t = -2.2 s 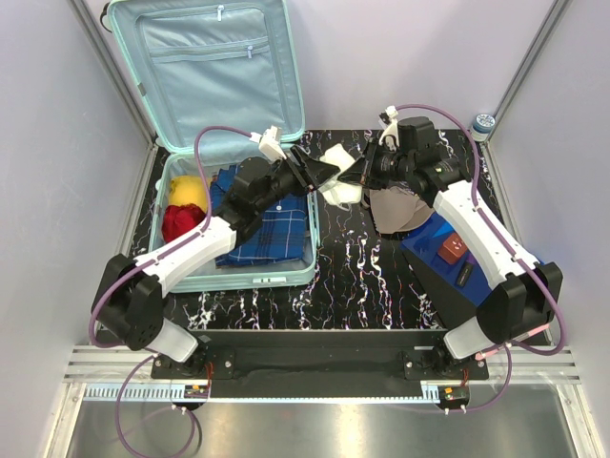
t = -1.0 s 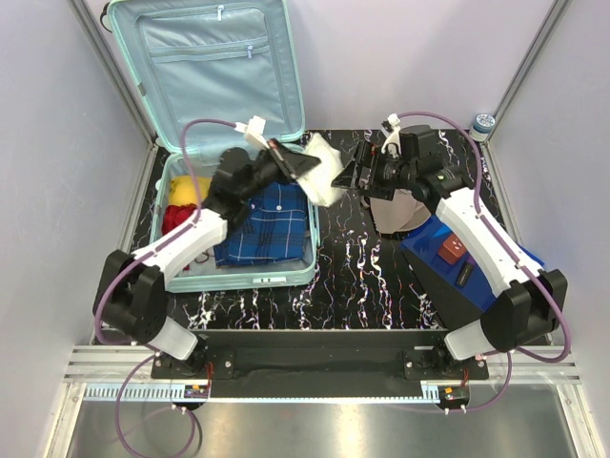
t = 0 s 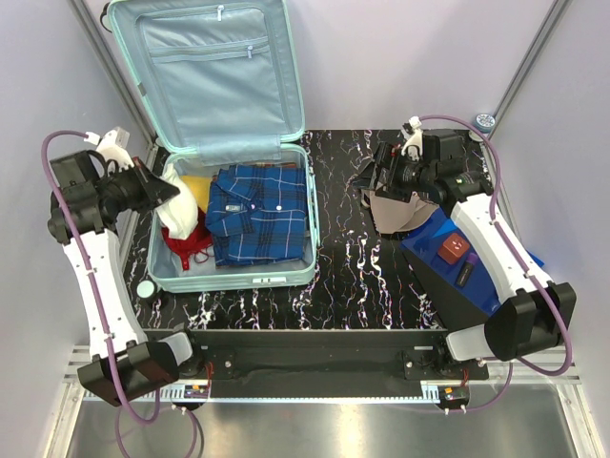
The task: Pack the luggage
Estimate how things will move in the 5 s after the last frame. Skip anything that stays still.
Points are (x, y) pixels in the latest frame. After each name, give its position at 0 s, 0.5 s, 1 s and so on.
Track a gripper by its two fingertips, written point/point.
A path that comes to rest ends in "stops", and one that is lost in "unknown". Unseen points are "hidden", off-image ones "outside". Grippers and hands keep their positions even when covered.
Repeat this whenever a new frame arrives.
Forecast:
white garment: (178, 204) (182, 210) (185, 215) (189, 221) (194, 219) (197, 220) (197, 224) (194, 224) (189, 224) stops
robot's left gripper: (176, 188)/(177, 188) (184, 202)/(184, 202) (187, 210)/(187, 210) (188, 209)/(188, 209) (198, 206)/(199, 206) (210, 205)/(210, 205) (211, 210)/(211, 210) (193, 215)/(199, 210) (161, 214)/(182, 202) (122, 215)/(150, 199) (184, 165)/(216, 159)
robot's right gripper: (352, 183)/(375, 192) (351, 186)/(373, 194) (352, 191)/(375, 198) (353, 189)/(376, 196) (353, 189)/(375, 197) (352, 189)/(374, 198) (353, 189)/(375, 197) (353, 188)/(375, 197) (353, 188)/(375, 197) (360, 196)/(386, 204) (401, 197)/(427, 211)

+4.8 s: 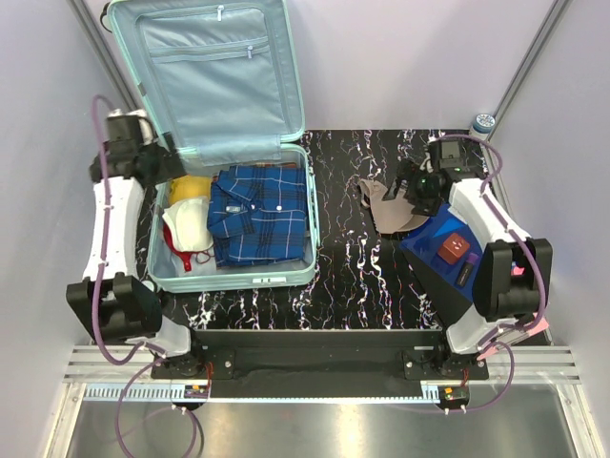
beige garment: (396, 207) (396, 207) (389, 204) (384, 201) (381, 203) (378, 210) (382, 210) (383, 212) (382, 212) (383, 214) (386, 207)
robot's left gripper: (148, 182)/(180, 171) (244, 164)/(275, 166) (259, 169)/(289, 172) (267, 174)/(297, 177) (301, 178)/(329, 183) (343, 203)/(368, 203) (355, 215)/(379, 211) (358, 218)/(381, 211) (362, 220)/(385, 212) (370, 223)/(388, 216) (382, 220)/(383, 220)
robot's right gripper: (385, 198)/(411, 211) (412, 204)/(438, 219) (406, 204)/(431, 219) (405, 206)/(414, 212) (402, 211)/(402, 211) (401, 215)/(401, 215) (404, 215)/(404, 215) (403, 217)/(403, 217) (401, 218)/(401, 218) (393, 217)/(393, 217) (390, 213)/(399, 222)

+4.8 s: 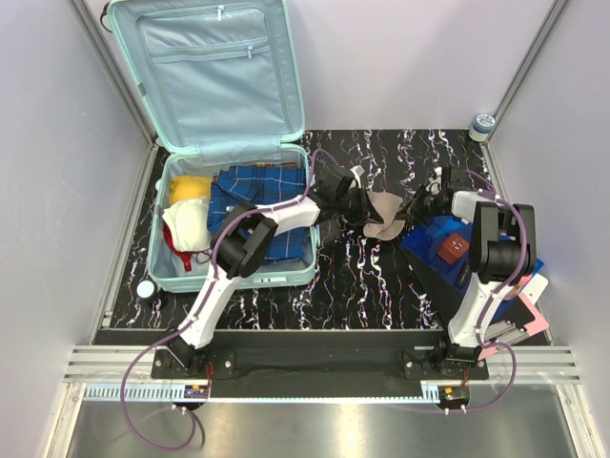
beige garment: (383, 216) (390, 190) (345, 161) (261, 173) (213, 193) (196, 187) (185, 182) (190, 182) (191, 187) stops
robot's left gripper: (381, 222)/(382, 221) (386, 201)/(387, 201) (361, 164)/(362, 164) (232, 180)/(233, 179) (205, 206)/(206, 206) (184, 191)/(185, 191) (175, 185)/(176, 184) (190, 186)/(192, 185) (185, 198)/(203, 187) (172, 187)/(198, 175) (164, 186)/(191, 175)
robot's right gripper: (393, 218)/(393, 218) (394, 204)/(415, 220) (405, 210)/(430, 226) (404, 212)/(428, 228) (404, 214)/(429, 230) (404, 216)/(429, 232) stops

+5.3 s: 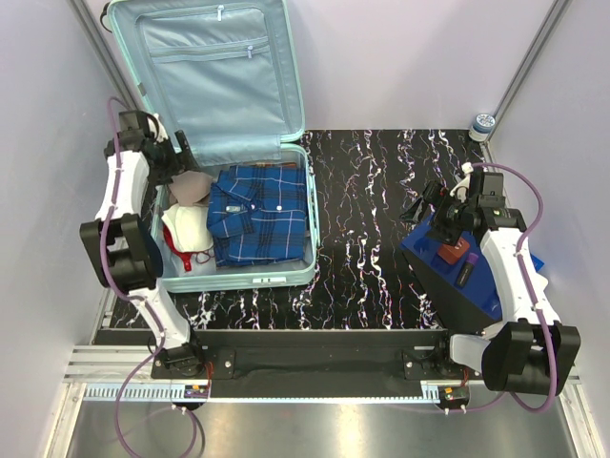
robot's left gripper: (172, 181)/(198, 169) (187, 205)/(211, 193) (178, 185)/(205, 172) (175, 176)/(202, 163) (167, 172)/(195, 160) (166, 177)/(194, 165) (170, 178)/(197, 165) (173, 177)/(199, 164) (168, 176)/(194, 160) (167, 182)/(193, 165) (166, 182)/(192, 167)
robot's right gripper: (401, 218)/(424, 233) (399, 219)/(423, 234) (394, 197)/(417, 211) (366, 182)/(390, 193) (344, 130)/(365, 135) (293, 115)/(310, 113) (284, 109)/(301, 104) (296, 94)/(296, 94) (300, 104)/(300, 104) (304, 112)/(304, 112) (304, 116)/(304, 116)

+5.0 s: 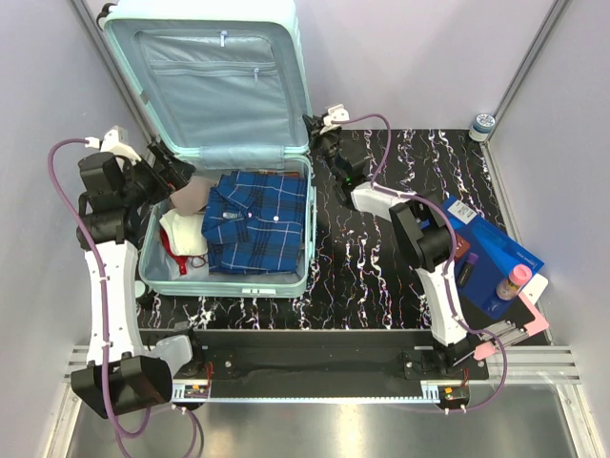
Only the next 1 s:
mint hard-shell suitcase: (221, 147) (217, 152) (227, 209)
robot's left gripper: (166, 182)/(192, 166) (164, 186)/(191, 172) (142, 181)/(179, 177)
robot's right gripper: (304, 116)/(304, 116) (302, 126)/(303, 125) (300, 256)/(322, 238)

